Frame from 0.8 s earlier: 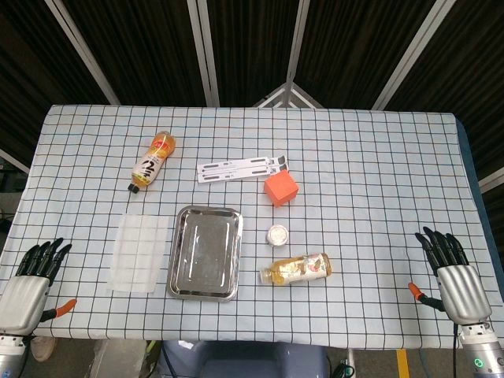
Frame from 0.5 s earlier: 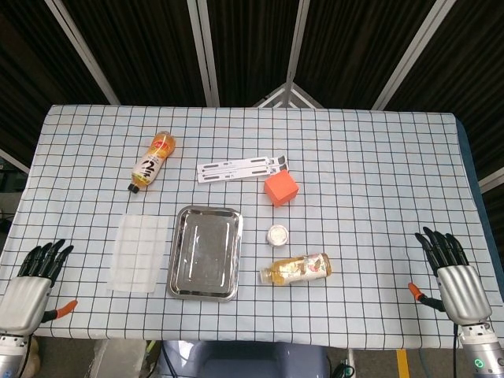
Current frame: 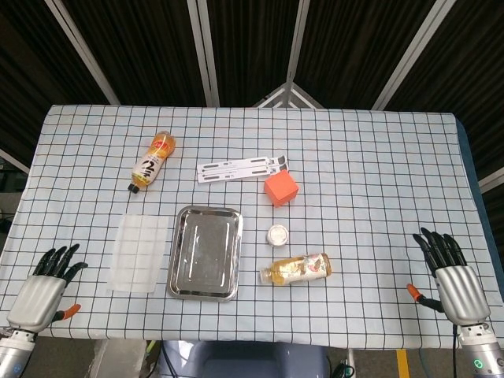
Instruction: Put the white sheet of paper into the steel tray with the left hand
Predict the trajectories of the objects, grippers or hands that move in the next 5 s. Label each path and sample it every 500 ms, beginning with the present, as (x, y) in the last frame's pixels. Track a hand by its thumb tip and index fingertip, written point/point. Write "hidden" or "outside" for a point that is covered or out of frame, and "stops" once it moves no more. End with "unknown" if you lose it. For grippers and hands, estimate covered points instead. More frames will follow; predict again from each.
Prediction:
white sheet of paper: (139, 253) (139, 253) (140, 253) (141, 251) (142, 247) (139, 229) (176, 224) (209, 235) (214, 254) (210, 255) (209, 254)
left hand: (80, 306)/(87, 265) (92, 298)/(104, 270) (105, 292)/(116, 271) (113, 287)/(119, 275) (114, 282)/(117, 275) (115, 250)/(117, 244) (153, 242)/(155, 235) (184, 256)/(187, 249) (191, 281)/(193, 275) (184, 285)/(191, 273) (174, 291)/(195, 258)

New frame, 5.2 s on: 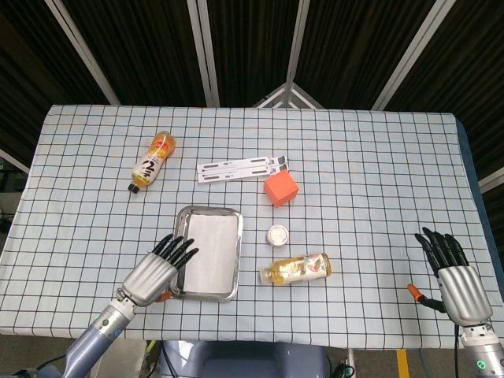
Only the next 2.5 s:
left hand: (170, 294)/(198, 250) (173, 287)/(199, 259) (186, 293)/(209, 274) (186, 294)/(207, 275) (184, 294)/(204, 276) (186, 295)/(209, 269)

